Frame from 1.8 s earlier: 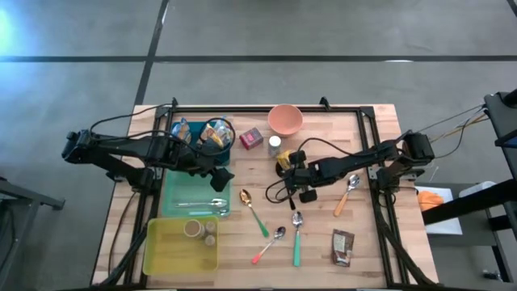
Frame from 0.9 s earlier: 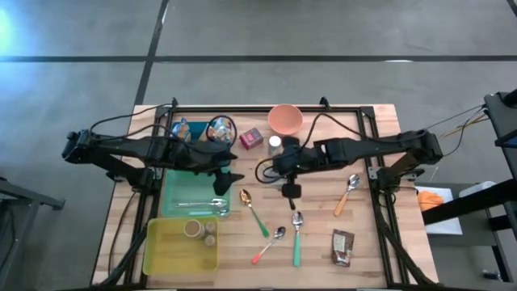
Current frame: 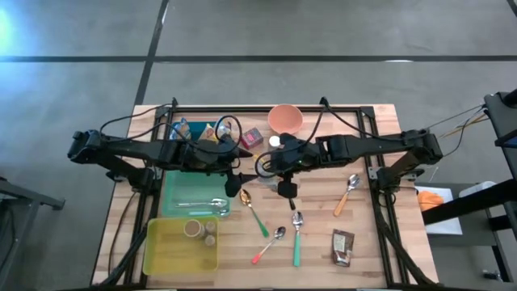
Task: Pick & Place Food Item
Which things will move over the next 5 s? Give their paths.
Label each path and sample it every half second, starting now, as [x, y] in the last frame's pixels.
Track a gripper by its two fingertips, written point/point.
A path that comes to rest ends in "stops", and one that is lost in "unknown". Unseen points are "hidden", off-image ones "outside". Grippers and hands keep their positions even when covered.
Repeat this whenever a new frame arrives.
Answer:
yellow and white snack bag: [267, 171] [264, 171] [258, 175] [257, 179] [257, 180] [256, 178] [256, 179] [250, 182] [212, 151] [186, 142] [185, 143]
robot's left gripper: [253, 155]/[258, 176] [252, 156]/[257, 177] [253, 155]/[258, 177] [255, 160]/[256, 183] [255, 166]/[256, 178] [255, 173]/[255, 174] [255, 174]/[255, 174] [247, 172]/[247, 172] [211, 145]/[211, 145] [186, 128]/[186, 128] [187, 130]/[187, 130]
robot's right gripper: [267, 169]/[267, 169] [263, 169]/[263, 168] [256, 171]/[256, 170] [254, 174]/[254, 174] [254, 176]/[254, 175] [254, 176]/[254, 176] [256, 180]/[256, 175] [258, 173]/[262, 159] [268, 169]/[275, 156] stops

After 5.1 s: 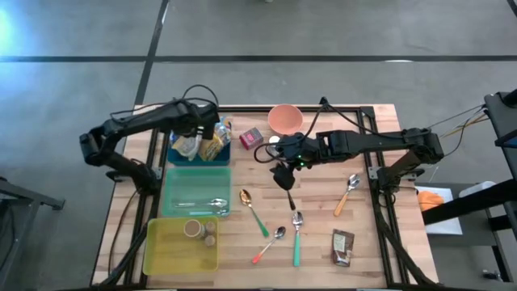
robot's left gripper: [188, 130]/[188, 130] [190, 131]/[190, 131] [197, 136]/[197, 136] [197, 135]/[199, 136] [194, 134]/[203, 137] [191, 133]/[206, 137] [213, 141]/[223, 148] [231, 158]/[234, 166] [233, 166]/[233, 176] stops
robot's right gripper: [271, 171]/[277, 158] [276, 174]/[283, 161] [277, 176]/[284, 163] [279, 178]/[286, 165] [279, 178]/[286, 165] [279, 178]/[287, 165] [293, 177]/[303, 166] [305, 186]/[316, 177] [310, 194]/[324, 193] [328, 198]/[343, 201] [335, 196]/[350, 199]

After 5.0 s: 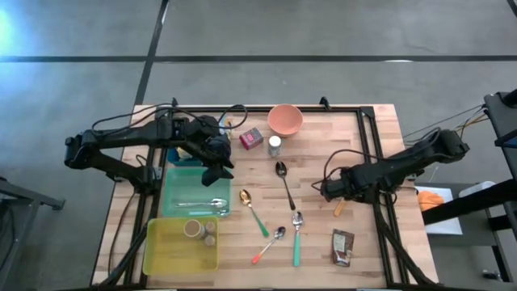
wooden-handled spoon: [347, 195] [347, 195] [345, 195] [324, 184] [303, 173] [285, 166] [275, 161] [263, 159] stops
robot's left gripper: [233, 168]/[233, 178] [233, 168]/[233, 178] [233, 168]/[234, 177] [234, 168]/[235, 176] [243, 156]/[247, 163] [262, 152]/[264, 160] [267, 155]/[269, 162] [269, 151]/[271, 158] [269, 152]/[270, 158] stops
robot's right gripper: [335, 196]/[350, 199] [336, 195]/[348, 198] [342, 195]/[344, 195] [330, 193]/[332, 193] [300, 179]/[301, 179] [285, 171]/[285, 170] [273, 166]/[273, 164] [260, 162]/[261, 161] stops

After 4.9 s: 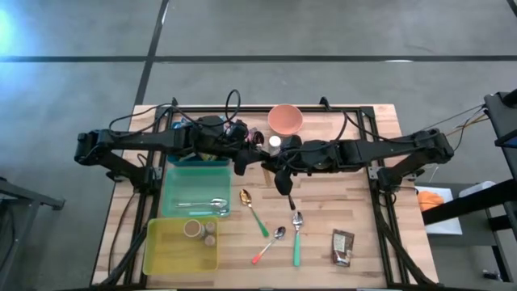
wooden-handled spoon: [261, 158] [258, 161] [235, 159] [209, 161] [202, 165] [202, 179] [206, 198] stops
robot's left gripper: [269, 156]/[269, 157] [265, 158]/[265, 159] [243, 157]/[243, 158] [213, 162]/[214, 163] [205, 161]/[206, 163] [205, 181]/[204, 183] [203, 201]/[202, 202] [207, 201]/[207, 203] stops
robot's right gripper: [262, 165]/[264, 161] [262, 167]/[263, 163] [267, 171]/[269, 167] [279, 175]/[281, 171] [286, 180]/[288, 177] [292, 190]/[295, 187] stops

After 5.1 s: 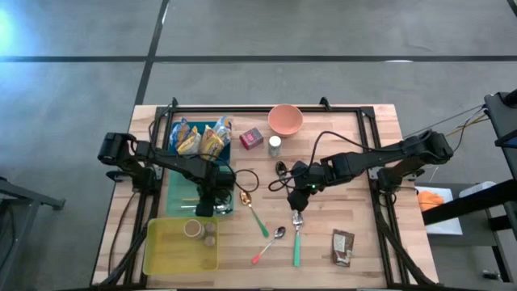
robot's left gripper: [211, 198]/[210, 202] [211, 195]/[210, 204] [213, 190]/[213, 200] [217, 185]/[218, 195] stops
robot's right gripper: [292, 194]/[295, 191] [292, 194]/[295, 191] [291, 193]/[294, 190] [282, 191]/[285, 189] [282, 183]/[286, 180] [280, 184]/[289, 179] [280, 179]/[289, 175] [280, 179]/[287, 176] [282, 182]/[289, 178] [280, 183]/[287, 178] [279, 182]/[285, 178]

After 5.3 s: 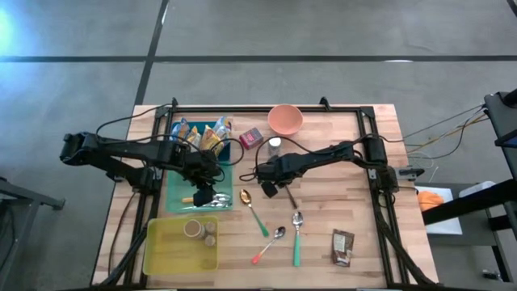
black spoon: [286, 184] [288, 184] [285, 184] [275, 178] [265, 169] [259, 164] [254, 162] [251, 161] [250, 162] [245, 165] [234, 167]
robot's left gripper: [215, 184]/[216, 194] [214, 184]/[215, 194] [214, 184]/[216, 194] [222, 184]/[225, 192] [243, 177]/[246, 184] [256, 173]/[257, 180] [258, 169]/[259, 176] [259, 170]/[259, 174] [259, 175]/[259, 175] [257, 179]/[257, 179] [232, 181]/[232, 181]
robot's right gripper: [282, 180]/[283, 179] [283, 180]/[283, 180] [280, 177]/[280, 177] [270, 169]/[270, 169] [262, 160]/[262, 160] [256, 156]/[256, 156] [250, 156]/[250, 156] [249, 156]/[249, 156] [249, 157]/[249, 157] [249, 164]/[250, 162] [256, 176]/[261, 168]

